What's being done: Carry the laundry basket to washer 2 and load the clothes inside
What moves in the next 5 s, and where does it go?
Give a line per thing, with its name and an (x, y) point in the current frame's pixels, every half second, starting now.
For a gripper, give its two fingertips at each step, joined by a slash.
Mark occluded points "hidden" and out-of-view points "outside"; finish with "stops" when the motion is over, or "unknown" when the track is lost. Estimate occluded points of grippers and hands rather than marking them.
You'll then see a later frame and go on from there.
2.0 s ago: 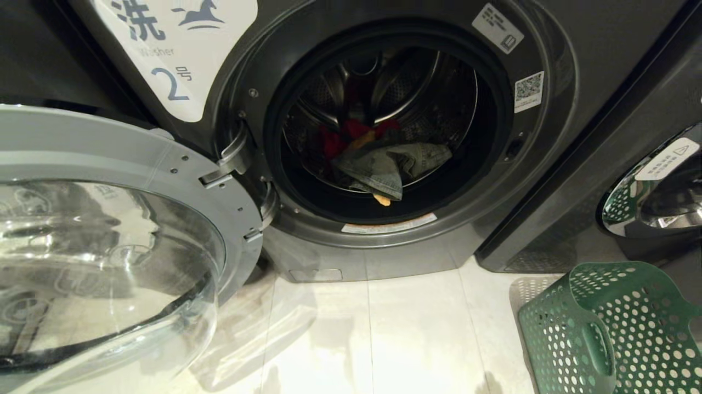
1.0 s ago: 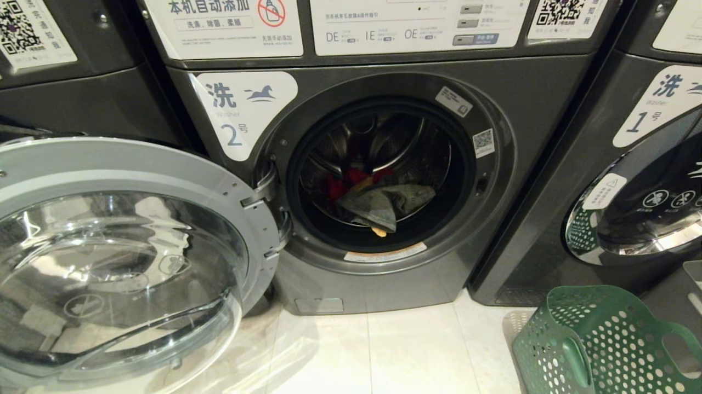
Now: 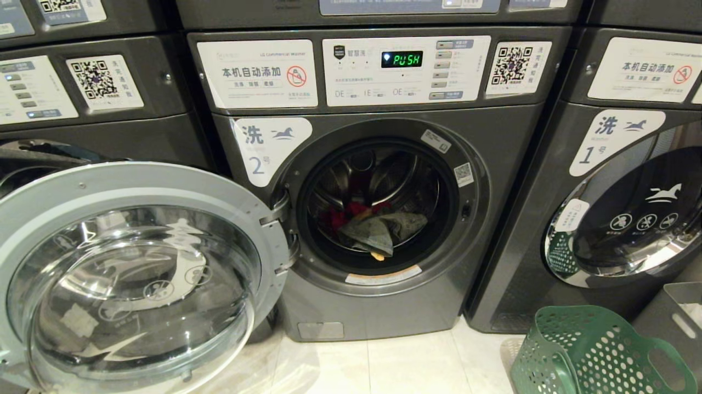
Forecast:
round glass washer door: (131, 283) (148, 261) (160, 243) (160, 243) (159, 243) (158, 243) (158, 243) (158, 243) (157, 252) (159, 270) (162, 277)
robot's left gripper: outside outside outside outside outside outside (19, 149)/(21, 148) (38, 171)/(40, 170) (67, 188)/(68, 187) (78, 204)/(80, 203) (71, 209)/(73, 208)

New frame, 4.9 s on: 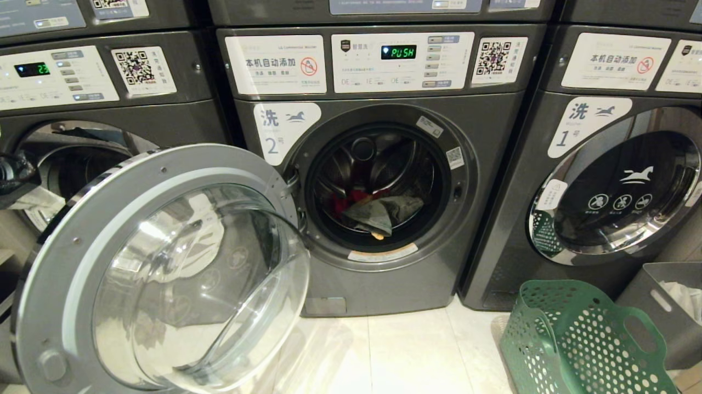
round glass washer door: (165, 278) (156, 274) (175, 281) (203, 287) (251, 287) (314, 262) (378, 233) (383, 218) (386, 206) (387, 210) (385, 217)
robot's left gripper: (73, 204)/(74, 203) (65, 206)/(67, 205) (79, 206)/(81, 205) (107, 206)/(109, 205) (177, 211)/(179, 210) (261, 209)/(263, 209) (346, 189)/(348, 189) (327, 169)/(329, 169) (267, 118)/(268, 117) (250, 95)/(252, 94) (252, 97)/(254, 97)
robot's right gripper: outside outside outside outside outside outside outside outside outside (526, 242)/(527, 241) (478, 246)/(479, 246)

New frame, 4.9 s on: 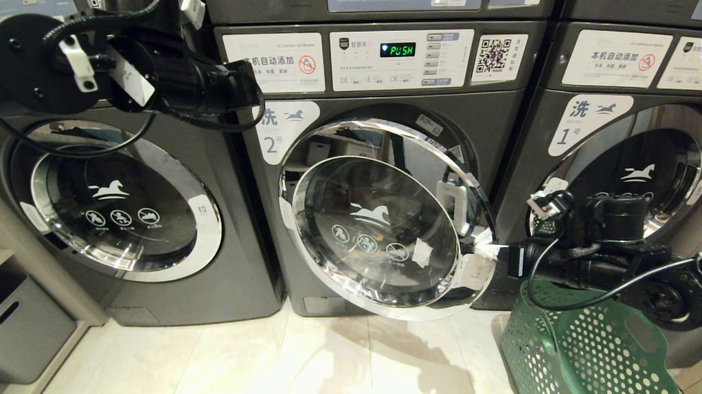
round glass washer door: (385, 218) (386, 210) (387, 202) (386, 194) (384, 189) stops
robot's left gripper: (251, 97)/(253, 96) (253, 99)/(255, 99) (247, 92)/(249, 91) (221, 65)/(223, 64) (179, 32)/(182, 31) (134, 12)/(137, 11) (94, 11)/(97, 10) (82, 8)/(85, 7) (88, 11)/(91, 10) stops
robot's right gripper: (480, 245)/(481, 245) (472, 246)/(473, 246) (471, 228)/(472, 228) (461, 205)/(462, 205) (456, 199)/(457, 199) (460, 206)/(461, 206) (463, 205)/(464, 205) (471, 199)/(472, 200) (476, 187)/(477, 187) (480, 183)/(481, 183) (484, 182)/(486, 182)

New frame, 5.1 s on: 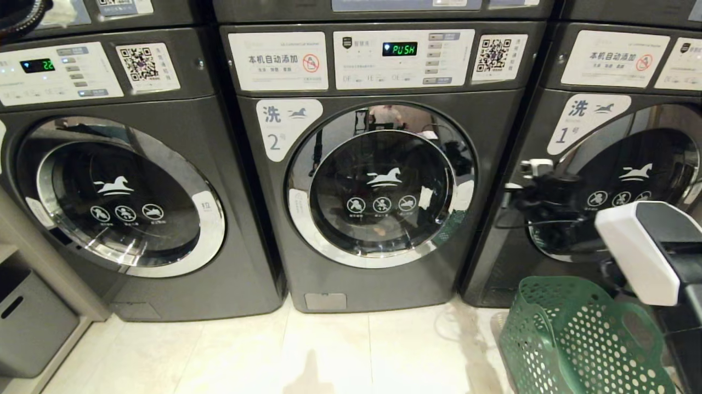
robot's left gripper: (87, 9)/(90, 8) outside outside outside (77, 4)/(80, 3) (80, 8)/(83, 7) (77, 8)/(80, 7) (94, 29)/(97, 29) (111, 47)/(114, 47) (104, 76)/(107, 77) (102, 78)/(105, 79)
robot's right gripper: (507, 184)/(508, 184) (504, 192)/(505, 192) (487, 187)/(488, 187) (478, 186)/(479, 186) (472, 180)/(473, 180) (464, 184)/(465, 184) (460, 189)/(461, 189) (460, 187)/(461, 187) (462, 184)/(463, 184) stops

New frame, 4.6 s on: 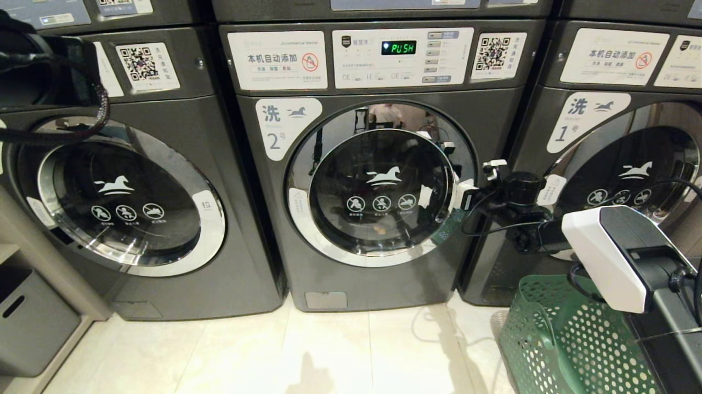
round glass washer door: (382, 183) (383, 174) (383, 165) (384, 159) (384, 160) stops
robot's left gripper: (103, 77)/(106, 78) (102, 78)/(105, 78) (102, 69)/(106, 69) (105, 91)/(108, 91) (127, 269)/(130, 269) outside outside outside outside outside outside
robot's right gripper: (463, 182)/(464, 182) (465, 180)/(466, 179) (465, 183)/(466, 183) (481, 213)/(482, 213) (553, 309)/(555, 308) outside outside outside outside outside outside

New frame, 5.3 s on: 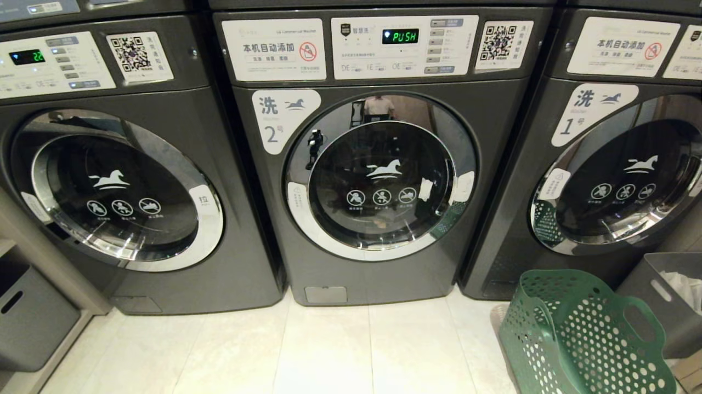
round glass washer door: (382, 175) (380, 193) (381, 204) (384, 224) (385, 229) (384, 245) (384, 267) (382, 286) stops
robot's right gripper: outside outside outside outside outside outside outside outside outside outside (645, 332)/(647, 330)

